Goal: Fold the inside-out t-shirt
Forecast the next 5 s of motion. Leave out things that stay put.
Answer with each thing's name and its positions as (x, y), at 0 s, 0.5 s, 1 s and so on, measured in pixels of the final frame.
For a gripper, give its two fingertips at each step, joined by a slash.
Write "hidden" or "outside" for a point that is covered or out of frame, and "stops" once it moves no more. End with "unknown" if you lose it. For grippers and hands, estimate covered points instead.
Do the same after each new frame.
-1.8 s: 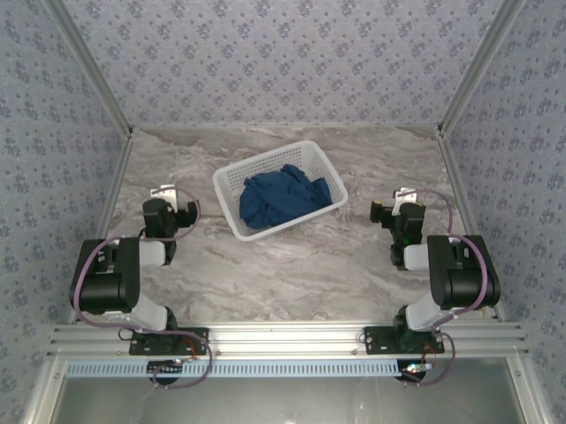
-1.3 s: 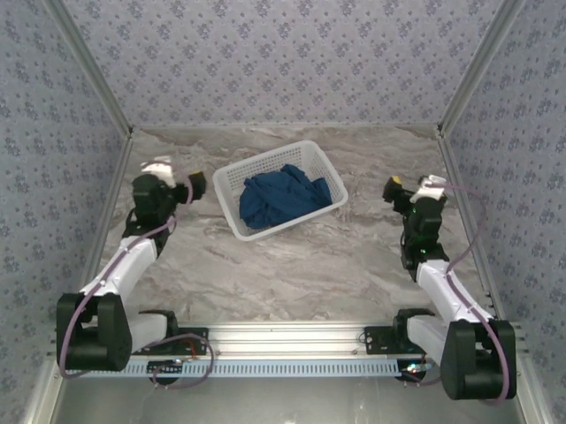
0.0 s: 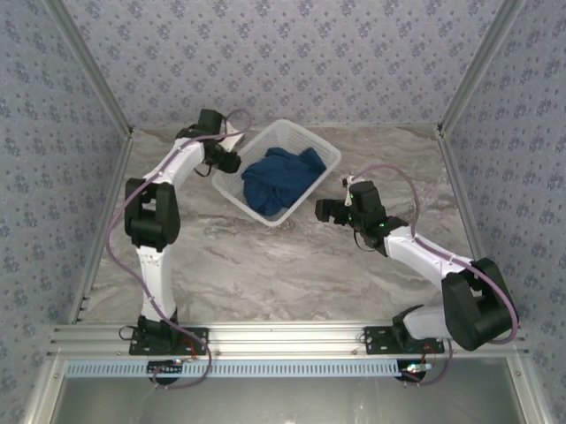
white plastic basket: (277, 173) (235, 159) (233, 158) (229, 156) (218, 151) (209, 148) (207, 148) (207, 148) (207, 148) (207, 148) hidden
dark blue t-shirt: (279, 179) (240, 165) (238, 165) (227, 160) (198, 148) (242, 143) (286, 182) (304, 200) (305, 197) (306, 193) (291, 183)
robot's left gripper: (229, 164)/(235, 167) (179, 174)/(191, 176) (212, 162)/(231, 168) (228, 160)/(232, 161) (179, 122)/(179, 122) (212, 98)/(212, 98) (287, 134)/(287, 134) (265, 185)/(286, 189) (256, 230)/(275, 235) (287, 222)/(294, 223) (239, 142)/(239, 142)
robot's right gripper: (320, 205)/(349, 205) (314, 207)/(342, 208) (309, 206)/(337, 206) (302, 204)/(328, 205) (255, 179)/(263, 181) (277, 173)/(289, 175) (363, 186)/(385, 188) (329, 225)/(349, 225) (325, 227)/(330, 228) (338, 210)/(338, 210) (383, 136)/(383, 136)

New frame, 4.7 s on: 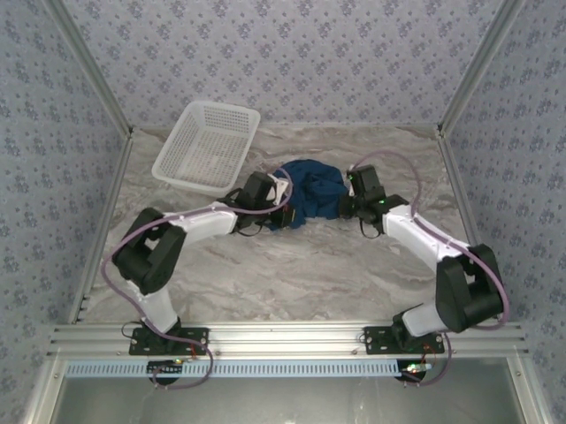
dark blue t-shirt: (307, 192) (280, 176) (253, 161) (260, 168) (309, 207) (313, 217) (314, 217) (320, 216) (325, 216) stops
robot's left gripper: (292, 214)/(292, 214) (207, 108)/(207, 108) (157, 91)/(157, 91) (149, 36)/(149, 36) (276, 106)/(294, 111) (250, 126)/(271, 133) (215, 220)/(238, 224) (240, 231)/(242, 231) (251, 151)/(271, 153) (312, 263)/(324, 283) (336, 282)/(342, 297)
robot's right gripper: (346, 201)/(347, 201) (403, 112)/(404, 112) (408, 115)/(409, 115) (395, 143)/(395, 143) (407, 195)/(413, 196) (355, 203)/(373, 202) (325, 217)/(342, 214) (327, 227)/(343, 225) (354, 223)/(370, 225) (373, 214)/(389, 219) (378, 211)/(394, 217)

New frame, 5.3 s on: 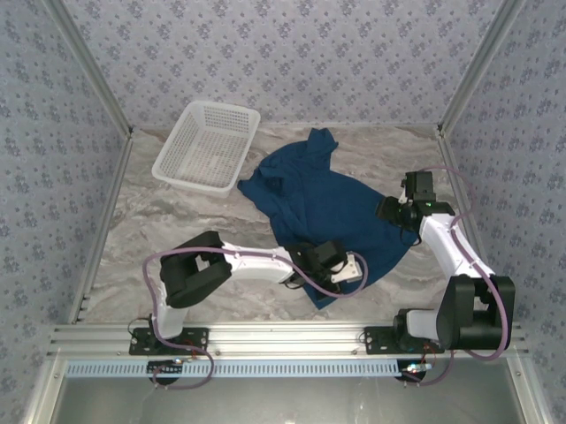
white plastic basket: (207, 148) (207, 148) (207, 148) (207, 148) (207, 148) (207, 148) (207, 148) (207, 148) (206, 149) (206, 149) (194, 151)
dark blue t-shirt: (325, 216) (315, 211) (308, 211) (303, 201) (294, 173) (298, 188) (302, 149) (297, 123) (303, 168) (308, 196) (308, 199)
robot's left gripper: (337, 287)/(337, 287) (283, 257)/(283, 257) (269, 250)/(269, 250) (265, 245)/(265, 245) (241, 169)/(241, 169) (200, 130)/(200, 130) (211, 68)/(211, 68) (208, 89)/(208, 89) (256, 257)/(256, 257) (248, 226)/(267, 231) (226, 182)/(246, 184)
robot's right gripper: (382, 211)/(398, 217) (382, 213)/(398, 220) (379, 255)/(392, 261) (378, 269)/(380, 270) (387, 158)/(387, 158) (424, 129)/(425, 129) (403, 59)/(404, 59) (412, 66)/(413, 66) (387, 238)/(387, 238) (372, 221)/(389, 225) (323, 206)/(337, 207)

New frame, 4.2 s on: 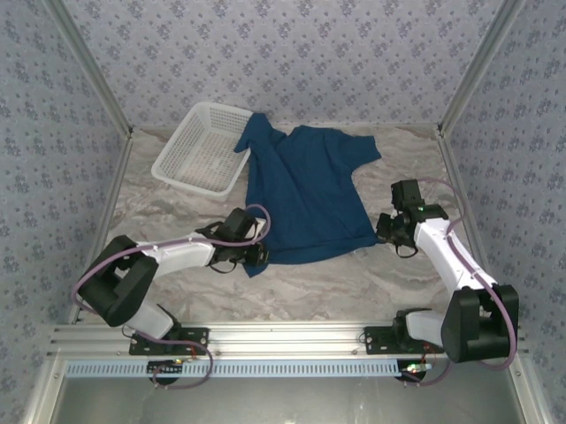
white plastic basket: (206, 149) (206, 149) (186, 153) (166, 156) (149, 159) stops
robot's left gripper: (261, 255)/(264, 256) (222, 187)/(244, 188) (225, 177)/(237, 178) (193, 179)/(197, 179) (185, 173)/(204, 172) (300, 240)/(309, 257) (315, 246)/(320, 262) (314, 250)/(317, 259) (313, 247)/(313, 247) (304, 209)/(304, 209) (299, 186)/(299, 186)
robot's right gripper: (384, 235)/(387, 236) (340, 205)/(357, 207) (321, 210)/(334, 211) (329, 215)/(338, 217) (327, 209)/(339, 211) (363, 208)/(377, 213) (367, 217)/(381, 221) (367, 219)/(381, 223) (367, 216)/(382, 221) (312, 250)/(319, 246) (294, 241)/(299, 237)

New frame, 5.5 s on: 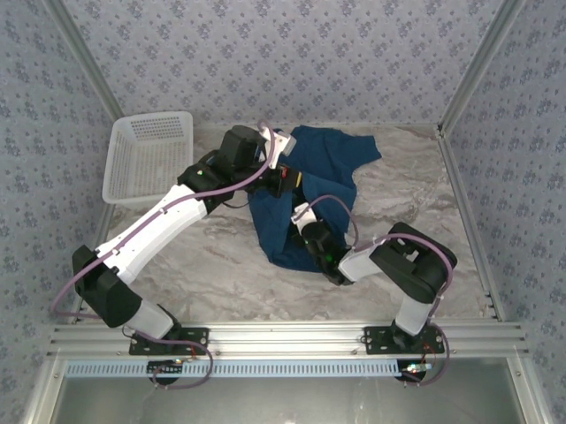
dark blue t-shirt: (299, 189) (299, 188) (303, 190) (306, 191) (305, 196) (304, 200) (301, 198) (295, 191) (295, 217) (298, 198) (299, 191)
robot's left gripper: (300, 177)/(300, 177) (305, 178)/(305, 178) (334, 204)/(334, 204) (354, 228)/(354, 228) (347, 224)/(347, 224) (328, 203)/(328, 203) (281, 162)/(281, 162) (212, 136)/(212, 136) (240, 164)/(240, 164) (253, 188)/(253, 188) (236, 190)/(237, 190)
robot's right gripper: (298, 216)/(304, 214) (303, 202)/(308, 200) (300, 207)/(307, 205) (300, 203)/(308, 202) (299, 192)/(311, 191) (302, 203)/(321, 201) (310, 206)/(311, 206) (309, 204)/(309, 204) (290, 194)/(291, 194) (299, 149)/(300, 149) (281, 125)/(282, 125)

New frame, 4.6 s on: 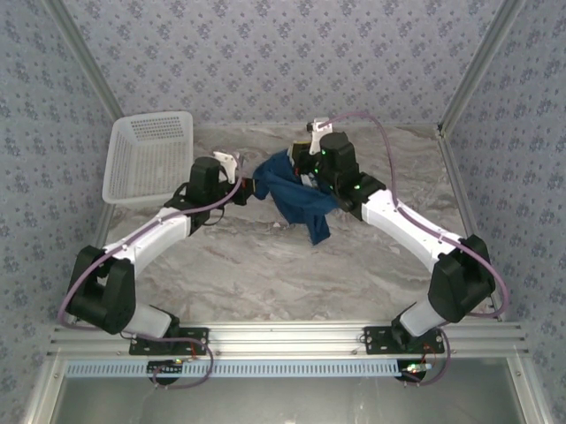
dark blue t-shirt: (299, 192) (299, 190) (300, 189) (300, 188) (302, 183) (301, 185) (293, 203) (292, 206) (290, 193) (286, 181) (287, 197)
robot's left gripper: (253, 183)/(253, 183) (232, 191)/(237, 191) (235, 174)/(256, 171) (302, 201)/(319, 219) (337, 231)/(337, 231) (277, 199)/(296, 216) (260, 170)/(276, 171) (274, 175)/(288, 173) (277, 169)/(278, 169) (238, 176)/(238, 176) (237, 178)/(237, 178)
robot's right gripper: (296, 145)/(296, 145) (283, 124)/(283, 123) (283, 138)/(283, 137) (289, 131)/(290, 131) (300, 125)/(301, 125) (303, 130)/(303, 130) (297, 148)/(298, 148) (297, 146)/(298, 146) (304, 143)/(304, 143) (329, 133)/(330, 132) (351, 228)/(351, 229)

